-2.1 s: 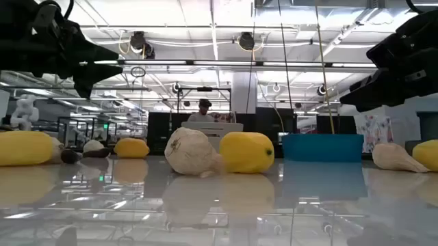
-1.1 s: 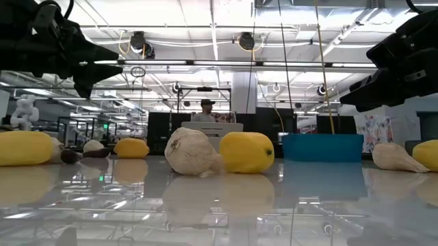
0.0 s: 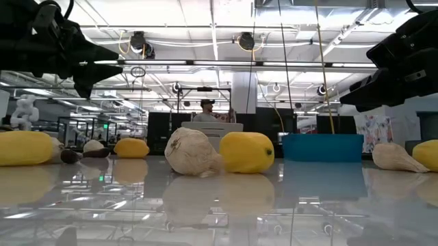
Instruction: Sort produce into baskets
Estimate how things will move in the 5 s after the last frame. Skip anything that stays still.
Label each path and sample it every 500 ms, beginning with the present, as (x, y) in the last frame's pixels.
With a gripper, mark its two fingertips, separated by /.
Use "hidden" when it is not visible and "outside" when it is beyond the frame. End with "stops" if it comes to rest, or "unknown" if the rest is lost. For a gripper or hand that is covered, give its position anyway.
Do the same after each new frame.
robot's left gripper: (123, 71)/(118, 58) (123, 71)/(118, 58) (123, 72)/(119, 59) (125, 57)/(121, 41) (152, 16)/outside (68, 60)/(79, 46) (46, 99)/(55, 90) (16, 134)/(37, 129) (11, 154)/(37, 148) (15, 124)/(25, 113) outside
robot's right gripper: (340, 101)/(340, 101) (337, 91)/(337, 91) (328, 72)/(328, 72) (319, 27)/(319, 27) outside outside (273, 11)/(268, 24) (272, 12)/(267, 26) stops

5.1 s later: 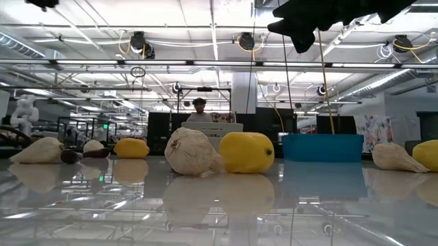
orange-yellow lemon: (131, 148) (131, 148) (131, 148) (131, 148) (131, 148) (130, 148) (127, 147) (116, 119) (63, 56) (1, 19) hidden
robot's left gripper: outside outside outside (147, 70)/(138, 51) (149, 117)/(146, 116) (140, 141)/(135, 140) (134, 150)/(129, 152) (126, 132)/(125, 126) (68, 71)/(54, 44) outside outside
robot's right gripper: (272, 15)/(268, 28) (272, 17)/(267, 28) (269, 19)/(266, 31) (271, 12)/(269, 30) outside/(278, 18) outside/(277, 19) outside/(277, 20) (281, 2)/(278, 22) (282, 2)/(277, 20) outside/(275, 14) outside/(275, 13)

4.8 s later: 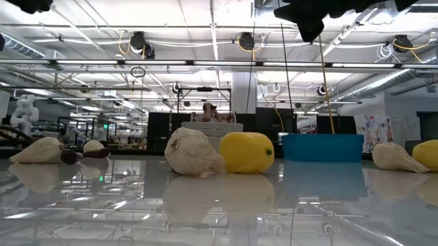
yellow lemon: (430, 155) (430, 155) (430, 155) (430, 155) (430, 155) (430, 156) (381, 124) (259, 43) (118, 1) hidden hidden
robot's left gripper: outside outside (141, 69)/(124, 53) (195, 59)/(190, 44) (195, 61)/(192, 46) (193, 62)/(190, 47) (175, 60)/(171, 44) (140, 83)/(132, 68) (107, 96)/(98, 91) (106, 95)/(100, 94) (107, 95)/(102, 95)
robot's right gripper: outside/(275, 13) (284, 2)/(279, 20) (355, 63)/(361, 73) (410, 103)/(424, 107) (416, 134)/outside (427, 153)/outside (412, 134)/(430, 142) (260, 27)/(265, 53) outside outside outside

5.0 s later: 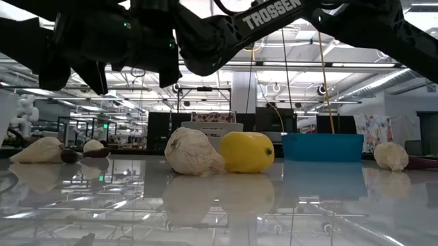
yellow lemon with green stem spot: (246, 152) (246, 152) (246, 152) (246, 152) (246, 152) (246, 152) (246, 152) (246, 152) (229, 123) (204, 80) hidden
robot's left gripper: (107, 95)/(102, 95) (108, 94)/(104, 94) (124, 88)/(124, 87) (186, 48)/(186, 22) (241, 68)/(236, 48) (277, 94)/(274, 76) (251, 141)/(228, 138) (254, 151)/(233, 150) (241, 143)/(231, 142) (148, 47)/(144, 29) outside
robot's right gripper: outside outside (165, 6)/(162, 28) (281, 9)/(278, 21) outside (414, 17)/(401, 27) (389, 61)/(385, 64) (378, 59)/(375, 62) (377, 61)/(374, 63) (402, 59)/(398, 62) (433, 82)/(435, 86)

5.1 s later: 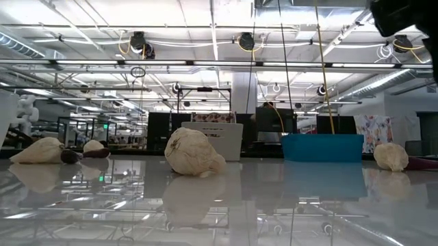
yellow lemon: hidden hidden hidden hidden hidden hidden hidden hidden (377, 23) (259, 6) (196, 11)
robot's left gripper: outside outside outside outside (51, 38)/outside (81, 41)/outside (87, 40)/outside (126, 38)/outside (140, 44)/(126, 5) (100, 47)/(72, 21) (78, 41)/(47, 25)
robot's right gripper: outside outside outside outside outside outside outside outside outside/(379, 33) outside/(258, 27) outside/(123, 4)

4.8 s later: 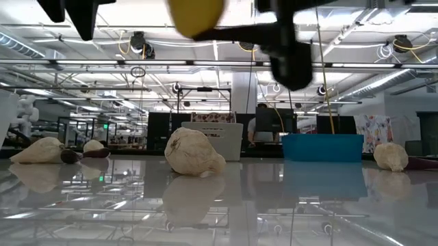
robot's left gripper: (88, 41)/(58, 22) (60, 52)/(22, 39) (29, 49)/outside (40, 49)/outside (48, 59)/(9, 50) (80, 33)/(61, 14) outside outside (245, 82)/(261, 64) (207, 104)/(211, 98) (204, 141)/(195, 152)
robot's right gripper: outside/(194, 33) outside outside outside (62, 23)/(101, 69) (283, 48)/(284, 57) (404, 19)/(398, 26) outside outside outside outside

